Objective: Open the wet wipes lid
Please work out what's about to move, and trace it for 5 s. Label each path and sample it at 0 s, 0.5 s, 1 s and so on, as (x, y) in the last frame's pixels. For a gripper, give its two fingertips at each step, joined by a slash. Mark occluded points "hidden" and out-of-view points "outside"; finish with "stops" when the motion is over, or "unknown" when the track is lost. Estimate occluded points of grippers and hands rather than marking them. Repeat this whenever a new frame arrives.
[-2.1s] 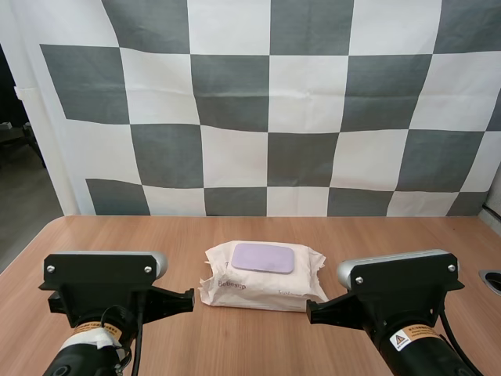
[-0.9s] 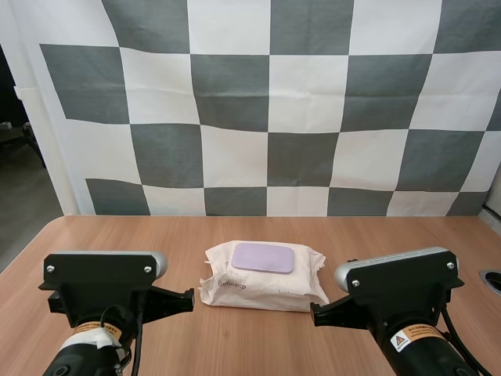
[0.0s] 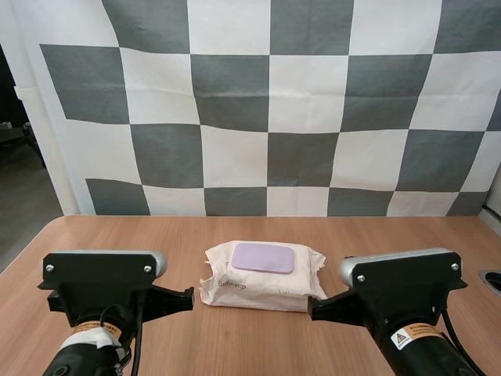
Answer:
robot's left gripper: (140, 258)/(140, 258) (110, 209)/(110, 209) (108, 202)/(108, 202) (157, 216)/(157, 216) (192, 259)/(193, 261) (203, 263)/(223, 298) (215, 259)/(234, 296) (216, 261)/(235, 292) (223, 263)/(243, 289) (227, 255)/(248, 277) (232, 268)/(239, 276)
robot's right gripper: (345, 265)/(345, 265) (370, 198)/(370, 198) (368, 184)/(368, 184) (357, 177)/(357, 177) (346, 183)/(346, 183) (347, 185)/(347, 185) (347, 187)/(347, 187) (348, 190)/(348, 190) (347, 192)/(347, 192) (347, 195)/(347, 195) (347, 197)/(347, 197)

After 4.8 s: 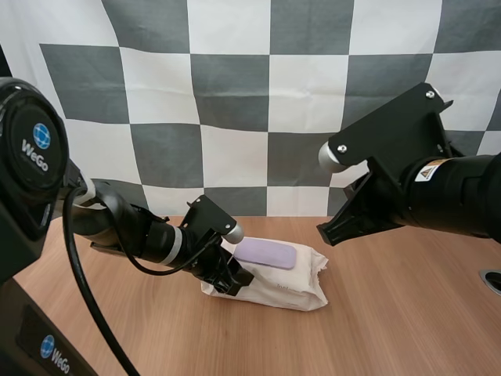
robot's left gripper: (230, 256)/(247, 276) (229, 281)/(234, 288) (229, 287)/(234, 293) (228, 286)/(234, 293) (227, 286)/(233, 293) (227, 284)/(232, 291) (227, 283)/(232, 290) (227, 283)/(232, 289) (226, 284)/(232, 291) stops
robot's right gripper: (347, 197)/(347, 197) (332, 206)/(332, 206) (287, 242)/(287, 242) (257, 271)/(257, 271) (263, 270)/(263, 265) (258, 286)/(259, 260) (252, 287)/(253, 262) (253, 280)/(253, 271) (254, 276)/(254, 275) (251, 270)/(251, 268) (248, 262)/(249, 261)

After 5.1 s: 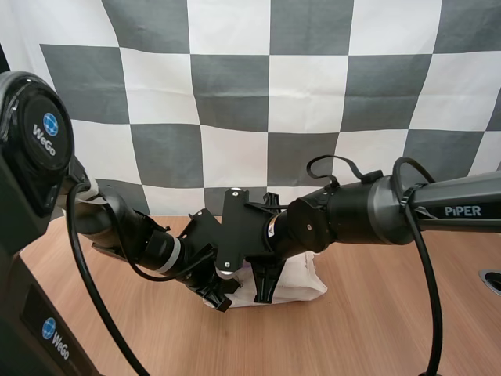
purple wet wipes lid: (258, 252) (258, 249) (258, 237) (258, 231) (258, 230) (258, 231) (258, 233) (258, 235) (258, 233) (258, 231) (263, 230)
robot's left gripper: (226, 287)/(230, 294) (223, 286)/(227, 293) (223, 287)/(227, 293) (225, 287)/(229, 293) (225, 289)/(228, 294) (225, 289)/(228, 294) (225, 289)/(228, 294) (225, 290)/(228, 294) (225, 289)/(228, 294) (225, 289)/(228, 294) (219, 263)/(235, 289)
robot's right gripper: (247, 257)/(247, 257) (252, 253)/(252, 252) (258, 235)/(258, 235) (256, 225)/(256, 224) (255, 224)/(255, 223) (265, 223)/(265, 223) (264, 227)/(264, 227) (264, 231)/(264, 231) (264, 239)/(264, 239) (268, 198)/(268, 198) (287, 175)/(287, 175)

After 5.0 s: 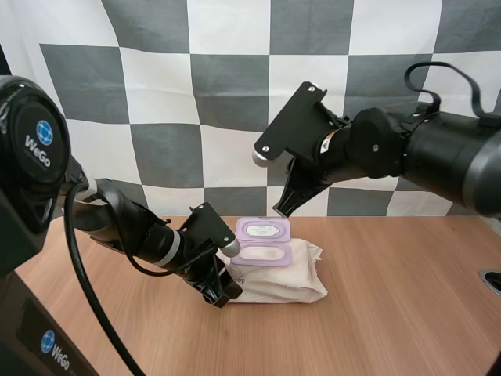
robot's left gripper: (219, 263)/(235, 289) (207, 218)/(230, 246) (183, 126)/(218, 164) (171, 79)/(172, 80) (99, 50)/(99, 50) (114, 140)/(115, 140) (130, 183)/(130, 183) (142, 214)/(142, 214) (160, 249)/(160, 249) (150, 262)/(150, 262) (147, 262)/(147, 262)
robot's right gripper: (287, 175)/(287, 175) (312, 178)/(312, 178) (342, 121)/(342, 121) (430, 37)/(430, 37) (450, 54)/(450, 54) (393, 138)/(393, 138) (362, 196)/(362, 196) (358, 226)/(358, 226) (345, 266)/(345, 266) (347, 270)/(347, 270) (349, 270)/(349, 270)

